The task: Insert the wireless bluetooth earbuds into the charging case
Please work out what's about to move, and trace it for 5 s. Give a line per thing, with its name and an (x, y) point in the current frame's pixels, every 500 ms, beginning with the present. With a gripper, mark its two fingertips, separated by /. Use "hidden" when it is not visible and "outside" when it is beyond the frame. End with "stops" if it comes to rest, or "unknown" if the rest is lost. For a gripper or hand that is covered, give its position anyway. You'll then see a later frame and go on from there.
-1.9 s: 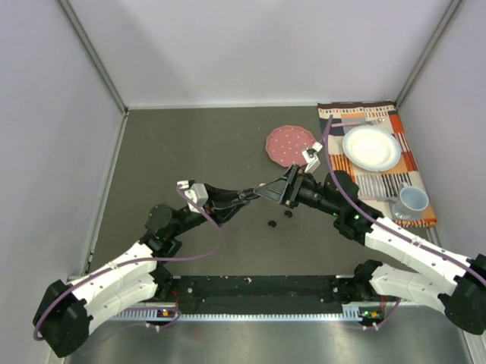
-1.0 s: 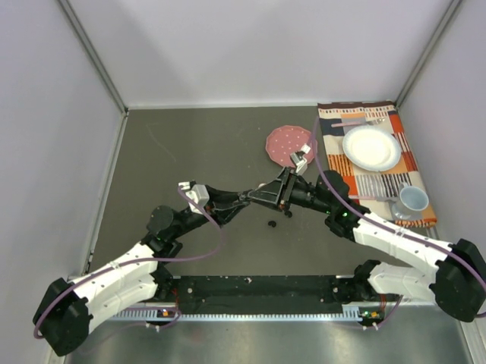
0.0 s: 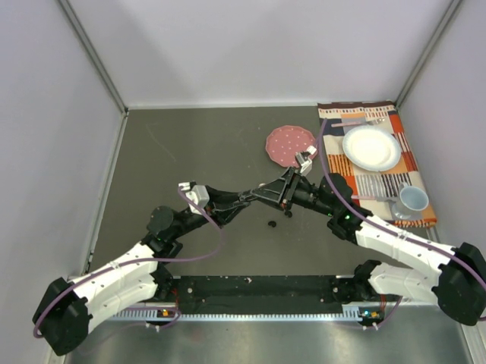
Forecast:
robot's left gripper: (247, 195)/(250, 202) (247, 195)/(250, 201) (249, 192)/(253, 201) (251, 192)/(255, 202) (257, 199)/(261, 206) (251, 196)/(255, 205) (252, 194)/(256, 204) (251, 194)/(256, 203) (253, 192)/(258, 202) stops

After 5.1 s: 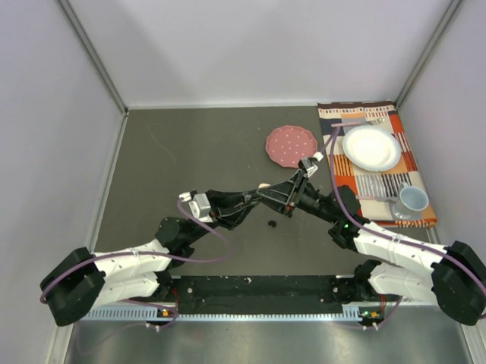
black charging case: (252, 196) (252, 196) (252, 195) (251, 196) (248, 193) (245, 191) (241, 188) (238, 186) (235, 183) stops
robot's left gripper: (255, 193)/(259, 200) (255, 194)/(259, 200) (252, 193)/(256, 199) (253, 194)/(256, 201) (254, 197)/(257, 203) (257, 203)/(259, 210) (254, 201)/(257, 208) (249, 196)/(253, 203) (237, 171)/(242, 178) (233, 183)/(238, 190) (232, 183)/(237, 190)
robot's right gripper: (257, 190)/(256, 194) (257, 190)/(256, 195) (266, 187)/(271, 189) (260, 197)/(273, 193) (259, 200)/(273, 195) (258, 191)/(271, 186) (264, 183)/(278, 178) (287, 166)/(306, 166) (294, 180)/(309, 181) (294, 203)/(302, 205) (288, 207)/(294, 208)

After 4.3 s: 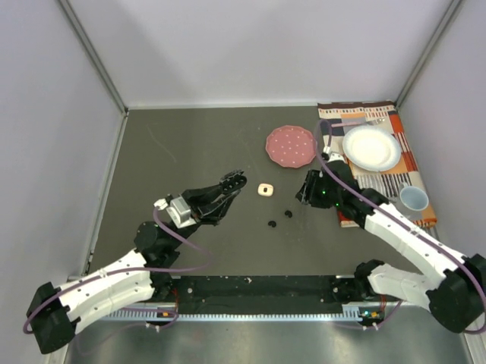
robot's right gripper: (297, 196)/(308, 197) (289, 208)/(295, 209) (289, 206)/(294, 207) (290, 208)/(295, 209) (289, 208)/(293, 209) (289, 210)/(291, 210) (289, 213)/(290, 213) (288, 215)/(289, 215) (289, 217)/(289, 217) (291, 209)/(291, 209) (288, 207)/(294, 208)

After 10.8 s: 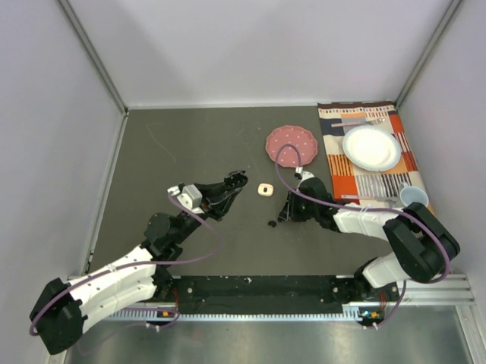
black charging case: (236, 180) (237, 180) (237, 180) (240, 181) (244, 182) (251, 183) (254, 186) stops
black earbud: (281, 219) (280, 220) (281, 220) (283, 209) (284, 188) (278, 179) (266, 185) (260, 187) stops
robot's left gripper: (236, 182)/(241, 187) (237, 182)/(241, 187) (237, 182)/(241, 187) (237, 182)/(241, 187) (244, 185)/(248, 190) (251, 186)/(255, 192) (256, 190)/(258, 196) stops
robot's right gripper: (280, 215)/(284, 215) (279, 216)/(283, 216) (281, 216)/(282, 216) (286, 204)/(288, 203) (288, 182)/(289, 182) (282, 174)/(282, 172) (268, 182)/(268, 181) (263, 184)/(264, 183) stops

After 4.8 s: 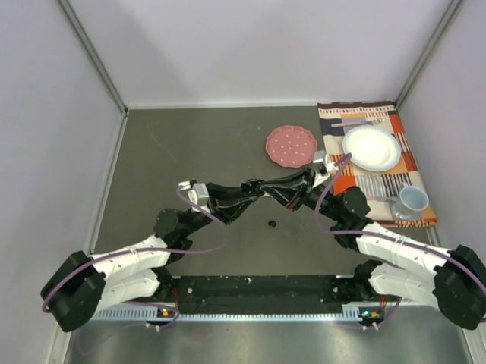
black charging case: (253, 187) (254, 189) (254, 189) (252, 187) (248, 185) (238, 183) stops
black earbud: (257, 187) (258, 189) (259, 190) (256, 188) (253, 187) (243, 185) stops
robot's left gripper: (254, 189)/(257, 196) (254, 190)/(257, 196) (254, 191)/(257, 197) (252, 188)/(255, 194) (250, 186)/(253, 193) (240, 184)/(243, 190) stops
robot's right gripper: (261, 184)/(262, 183) (263, 185)/(263, 184) (262, 190)/(264, 187) (261, 191)/(264, 183) (272, 184)/(281, 172) (291, 182)/(303, 183) (282, 207)/(292, 209) (277, 211)/(289, 214) (275, 212)/(285, 214) (274, 215)/(280, 216) (272, 219)/(277, 219)

